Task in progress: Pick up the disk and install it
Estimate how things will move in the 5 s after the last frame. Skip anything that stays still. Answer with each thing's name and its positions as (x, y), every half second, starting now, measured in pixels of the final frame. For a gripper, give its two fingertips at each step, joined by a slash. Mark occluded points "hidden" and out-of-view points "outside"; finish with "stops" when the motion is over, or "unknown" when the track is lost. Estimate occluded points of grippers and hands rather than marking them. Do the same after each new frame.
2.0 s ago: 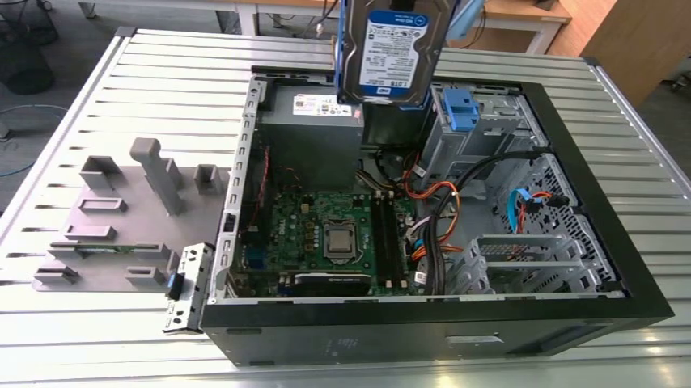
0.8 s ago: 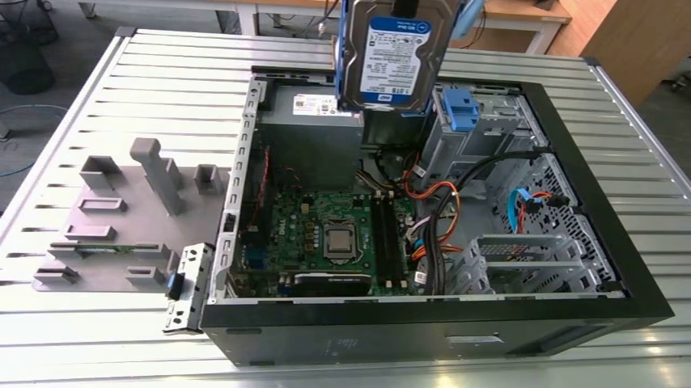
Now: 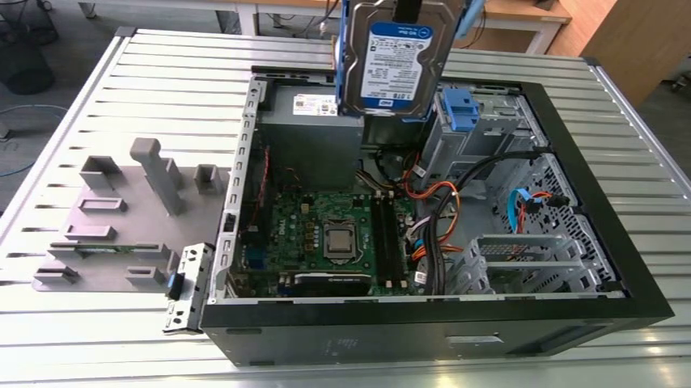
hard disk in blue caddy: (397, 56) (399, 58) (400, 61) (401, 63) (402, 66) (404, 69) (406, 73) (407, 77) (408, 81) (409, 85) (411, 89)
black gripper: (406, 22)/(404, 16) (407, 25)/(405, 19) (407, 28)/(405, 23) (408, 32)/(406, 26) (409, 35)/(407, 29) (410, 39)/(408, 33) (411, 43)/(409, 37) (413, 48)/(410, 42) (414, 53)/(412, 47) (415, 59)/(413, 51) (417, 64)/(415, 56)

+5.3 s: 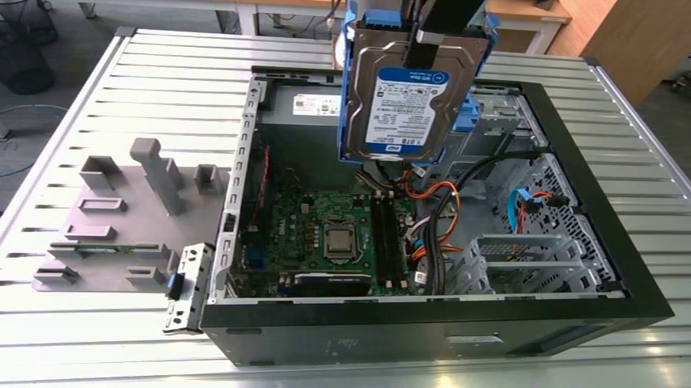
hard disk in blue caddy: (411, 92) (413, 99) (415, 105) (417, 109) (418, 110) (418, 111) (418, 111) (420, 120) (422, 131) (426, 143) (429, 155)
black gripper: (418, 67)/(416, 59) (420, 75)/(418, 66) (422, 82)/(420, 73) (423, 88)/(421, 79) (424, 89)/(422, 80) (424, 89)/(422, 81) (424, 89)/(422, 81) (427, 100)/(425, 90) (430, 112)/(428, 102) (434, 127)/(432, 116) (439, 142)/(435, 131)

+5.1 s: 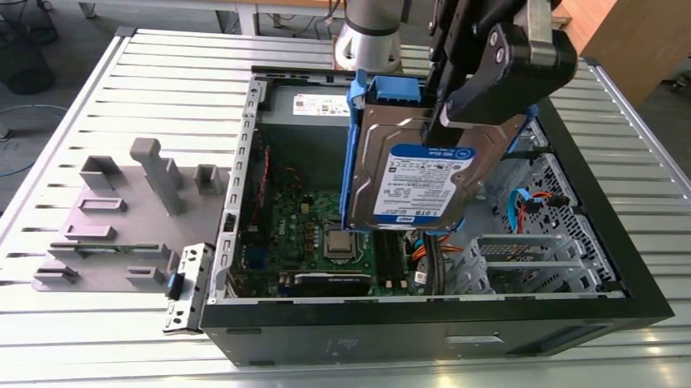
hard disk in blue caddy: (430, 157) (432, 158) (435, 158) (437, 158) (440, 158) (441, 158) (442, 158) (443, 158) (449, 159) (458, 160) (467, 160)
black gripper: (439, 145)/(436, 134) (443, 146)/(439, 134) (446, 146)/(442, 134) (449, 146)/(445, 134) (452, 147)/(449, 135) (453, 147)/(450, 135) (454, 147)/(451, 135) (454, 147)/(451, 135) (462, 147)/(458, 135) (471, 147)/(466, 135) (482, 147)/(477, 136)

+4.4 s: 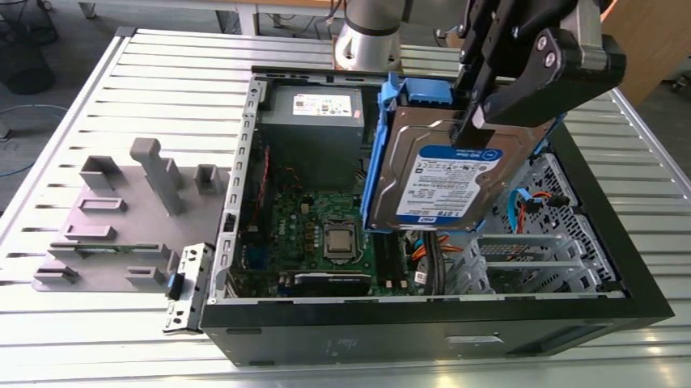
hard disk in blue caddy: (456, 160) (465, 160) (472, 160) (475, 160) (482, 160) (493, 161) (502, 161) (508, 161) (514, 161) (517, 161) (525, 161)
black gripper: (469, 147)/(464, 135) (479, 147)/(475, 135) (487, 148)/(483, 136) (491, 148)/(485, 136) (499, 149)/(494, 137) (511, 149)/(506, 137) (521, 150)/(514, 138) (528, 150)/(521, 138) (534, 150)/(528, 138) (538, 150)/(531, 138) (547, 150)/(540, 138)

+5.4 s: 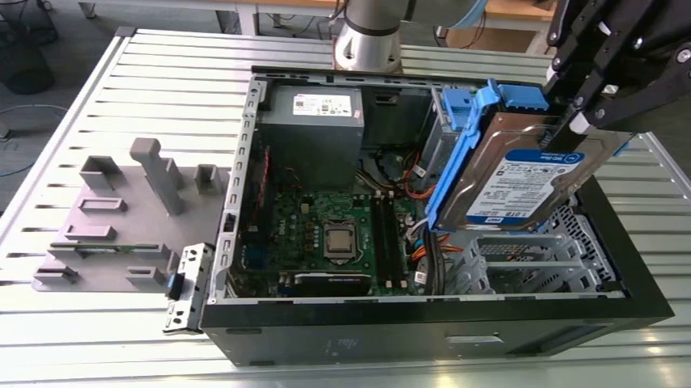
hard disk in blue caddy: (534, 162) (551, 162) (566, 163) (578, 164) (584, 164) (587, 164) (588, 165) (588, 166) (584, 162) (580, 161) (578, 164)
black gripper: (557, 151)/(550, 139) (577, 152)/(568, 140) (595, 153)/(586, 142) (609, 154)/(600, 142) (617, 155)/(607, 143) (620, 156)/(611, 144) (621, 157)/(612, 145) (622, 158)/(612, 147) (617, 155)/(607, 144) (612, 155)/(603, 143) (610, 159)/(601, 147)

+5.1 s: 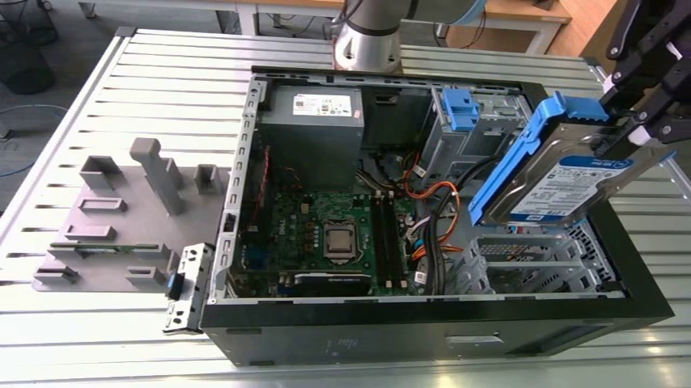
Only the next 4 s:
hard disk in blue caddy: (578, 165) (578, 165) (579, 166) (579, 168) (580, 170) (581, 172) (583, 174) (586, 176) (589, 177)
black gripper: (610, 160)/(600, 148) (611, 161)/(601, 149) (611, 162)/(601, 150) (612, 164)/(602, 152) (612, 165)/(603, 154) (613, 167)/(603, 156) (615, 169)/(605, 158) (619, 172)/(609, 160) (622, 174)/(613, 162)

